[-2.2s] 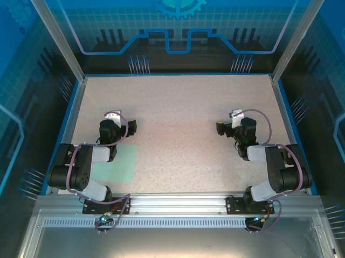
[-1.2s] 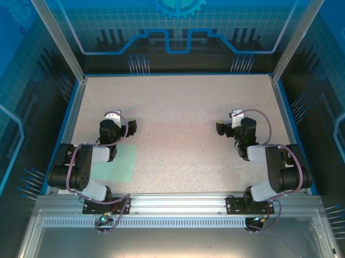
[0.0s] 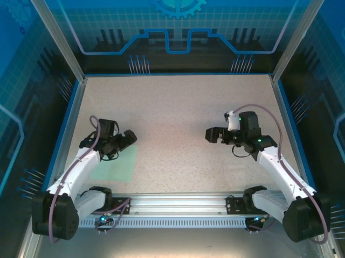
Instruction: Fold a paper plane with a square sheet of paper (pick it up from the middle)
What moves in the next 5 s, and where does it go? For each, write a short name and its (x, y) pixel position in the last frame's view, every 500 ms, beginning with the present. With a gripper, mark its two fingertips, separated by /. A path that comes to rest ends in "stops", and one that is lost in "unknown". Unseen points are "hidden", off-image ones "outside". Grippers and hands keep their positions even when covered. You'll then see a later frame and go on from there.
light green paper sheet: (114, 162) (134, 158) (155, 154) (163, 153) (164, 152) (164, 152) (171, 152) (178, 153) (180, 152) (183, 151) (187, 149)
robot's left gripper: (118, 150)/(133, 139) (121, 166)/(138, 157) (153, 161)/(171, 156) (175, 155)/(192, 150) (131, 143)/(148, 134) (121, 142)/(138, 135) (121, 145)/(138, 138) (126, 145)/(143, 140) stops
robot's right gripper: (206, 133)/(220, 134) (203, 144)/(218, 145) (208, 153)/(225, 156) (209, 154)/(225, 157) (174, 151)/(191, 150) (153, 155)/(169, 153) (160, 166)/(175, 163) (182, 152)/(196, 148) (166, 150)/(181, 145) (175, 146)/(189, 144) (176, 147)/(193, 141)

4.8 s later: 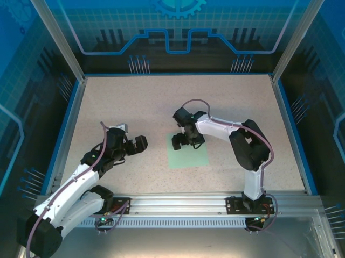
light green paper sheet: (187, 149) (187, 149) (187, 149) (187, 149) (187, 149) (187, 149) (187, 149) (184, 146) (186, 142) (193, 141) (197, 144)
robot's left gripper: (127, 145)/(144, 141) (133, 146)/(149, 142) (135, 146)/(151, 141) (135, 146)/(151, 141) (135, 146)/(151, 141) (135, 146)/(151, 142) (135, 147)/(151, 142) (135, 147)/(151, 142) (138, 146)/(153, 141) (149, 146)/(163, 142) (161, 146)/(175, 144)
robot's right gripper: (178, 147)/(195, 143) (177, 149)/(194, 144) (175, 144)/(194, 139) (177, 147)/(195, 144) (176, 150)/(194, 148) (177, 150)/(193, 148) (179, 150)/(190, 148) (178, 147)/(184, 147) (179, 138)/(185, 140) (195, 140)/(203, 144) (202, 144)/(212, 147)

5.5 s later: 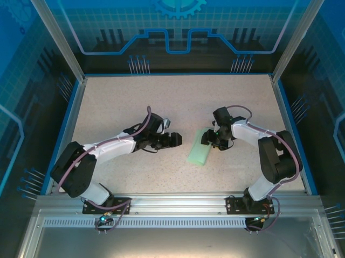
robot's left gripper: (169, 145)/(181, 143) (172, 144)/(184, 142) (174, 144)/(185, 142) (174, 144)/(186, 142) (174, 144)/(185, 142) (175, 144)/(185, 142) (175, 144)/(185, 142) (175, 144)/(185, 142) (176, 144)/(185, 142) (182, 142)/(186, 140) (180, 143)/(184, 141)
robot's right gripper: (204, 144)/(213, 147) (201, 144)/(210, 147) (199, 145)/(206, 146) (194, 144)/(201, 145) (196, 141)/(206, 143) (196, 143)/(206, 144) stops

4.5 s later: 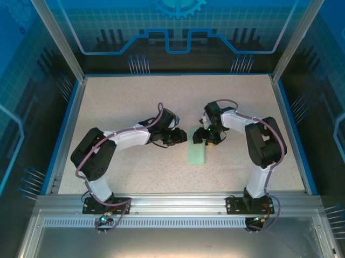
robot's left gripper: (182, 142)/(186, 140) (180, 143)/(184, 141) (183, 143)/(186, 141) (188, 144)/(189, 144) stops
robot's right gripper: (196, 144)/(206, 145) (195, 144)/(206, 145) (195, 145)/(206, 145) (195, 145)/(206, 145) (195, 145)/(206, 145) (197, 143)/(209, 143) (196, 138)/(199, 139) (197, 145)/(200, 146) (198, 145)/(201, 147) (199, 151)/(202, 152) (196, 152)/(199, 153)

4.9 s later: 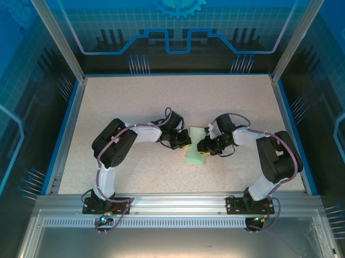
robot's right gripper: (197, 151)/(200, 153) (196, 156)/(200, 157) (198, 159)/(202, 161) (197, 160)/(201, 162) (198, 162)/(202, 164) (199, 163)/(203, 164) (203, 139)/(209, 142) (202, 143)/(208, 146) (202, 138)/(207, 141) (203, 138)/(207, 142) (203, 135)/(208, 138)

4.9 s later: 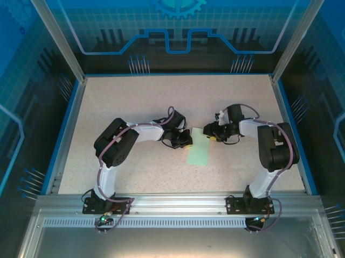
robot's right gripper: (202, 134)/(207, 137) (203, 134)/(208, 137) (203, 131)/(208, 134) (204, 126)/(208, 129) (204, 128)/(209, 131) (204, 126)/(209, 130) (205, 130)/(210, 134) (203, 137)/(208, 141) (201, 138)/(206, 141) (199, 144)/(204, 148) (200, 148)/(205, 151)

